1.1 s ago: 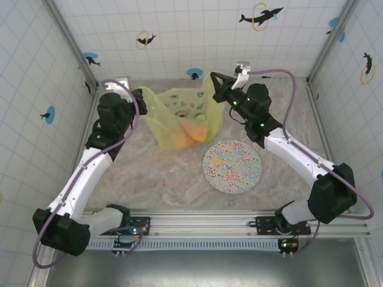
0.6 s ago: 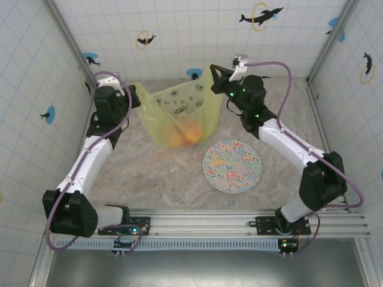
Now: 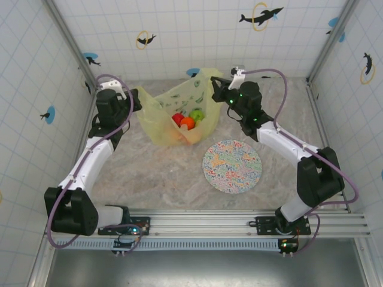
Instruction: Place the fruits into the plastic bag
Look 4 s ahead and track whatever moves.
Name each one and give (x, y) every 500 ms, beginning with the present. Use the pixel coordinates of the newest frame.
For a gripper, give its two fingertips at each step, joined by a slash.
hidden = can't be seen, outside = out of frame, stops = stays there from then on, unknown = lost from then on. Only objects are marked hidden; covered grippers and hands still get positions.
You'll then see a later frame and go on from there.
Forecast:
yellow-green plastic bag: (179, 111) (180, 109) (185, 120) (185, 123) stops
robot's left gripper: (136, 90)/(137, 90) (129, 90)/(139, 87) (121, 103)/(139, 100) (113, 128)/(133, 121) (104, 152)/(123, 141) (106, 155)/(126, 148) (109, 149)/(129, 144) stops
robot's right gripper: (212, 77)/(212, 77) (215, 76)/(223, 76) (232, 86)/(247, 85) (250, 114)/(273, 114) (264, 143)/(286, 144) (264, 151)/(286, 153) (267, 147)/(288, 150) stops

